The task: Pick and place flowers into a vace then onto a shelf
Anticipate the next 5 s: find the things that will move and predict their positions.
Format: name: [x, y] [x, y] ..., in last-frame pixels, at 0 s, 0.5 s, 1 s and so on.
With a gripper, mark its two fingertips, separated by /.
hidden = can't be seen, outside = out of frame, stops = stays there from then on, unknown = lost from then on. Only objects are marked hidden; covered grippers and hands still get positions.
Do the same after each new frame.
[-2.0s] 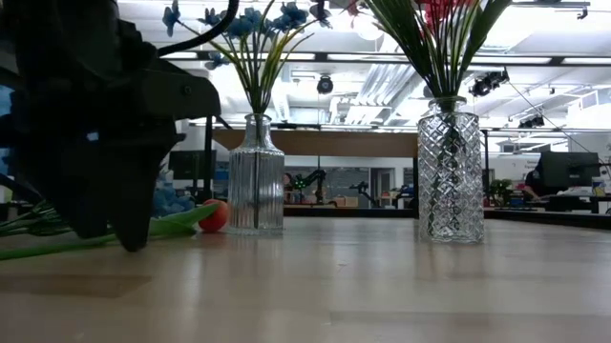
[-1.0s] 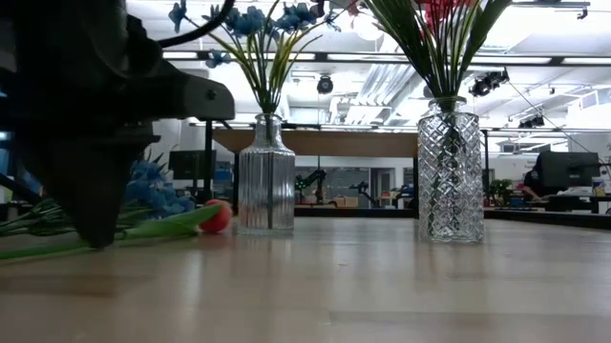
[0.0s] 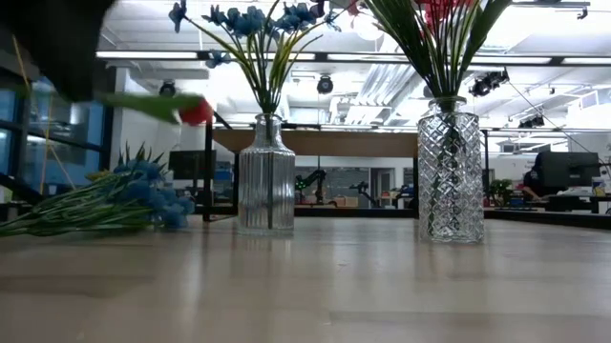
red tulip with green stem: [115, 102] [65, 53] hidden hidden hidden [222, 10] [226, 11] [247, 23] [253, 29] stops
robot's left gripper: [76, 103]/[77, 103] outside outside outside outside outside outside outside outside outside outside

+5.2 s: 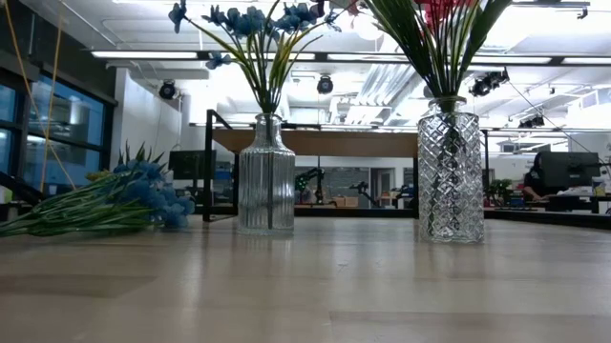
red tulip with green stem: [255, 30] [255, 30] [255, 30] [255, 30] [255, 30] [254, 30] [253, 30] [255, 33] [259, 38] [264, 44] [269, 50]

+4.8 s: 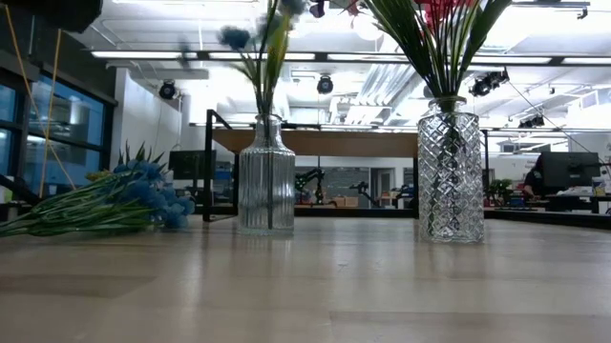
red tulip with green stem: [266, 48] [272, 52] [273, 55] [272, 59] [271, 65] [270, 71] [270, 75] [270, 77] [268, 80] [267, 83] [262, 86]
robot's left gripper: outside outside outside outside [280, 6]/[285, 4] [283, 15]/[287, 13] [282, 18]/[293, 11] [281, 18]/[294, 11] [268, 15]/[281, 6] [268, 23]/[281, 13] [246, 27]/[259, 21]

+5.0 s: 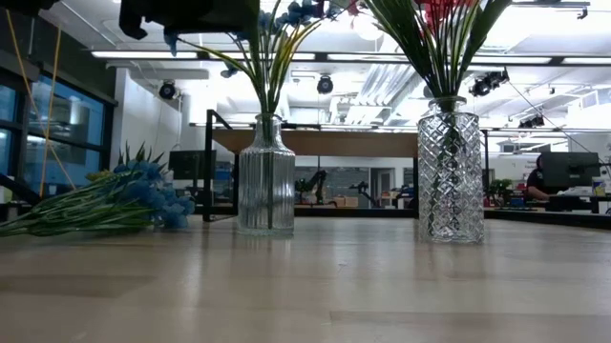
red tulip with green stem: [262, 86] [261, 88] [279, 90] stops
robot's left gripper: [246, 27]/[259, 21] [221, 14]/[234, 5] outside outside outside outside outside outside outside outside outside

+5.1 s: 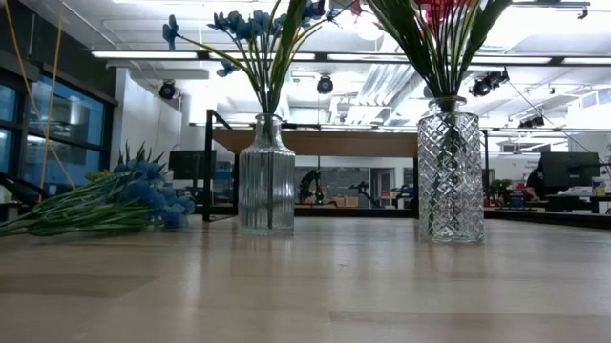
robot's left gripper: outside outside outside outside outside outside outside [6, 184]/[59, 176] outside/[50, 226] outside/[48, 248] outside/[7, 268]

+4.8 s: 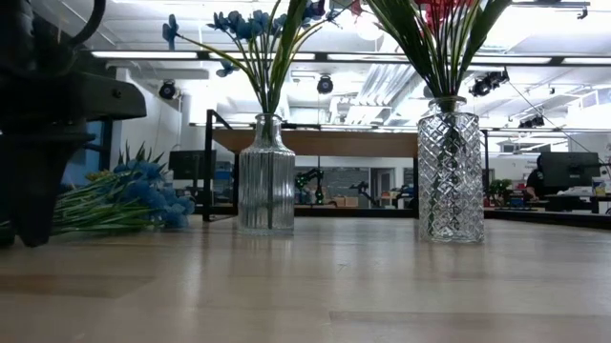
dense blue flower bouquet: [105, 204] [86, 192] [67, 179] [60, 151] [99, 60] hidden hidden hidden hidden hidden hidden
robot's left gripper: outside/[32, 251] outside outside outside outside outside outside outside outside outside outside

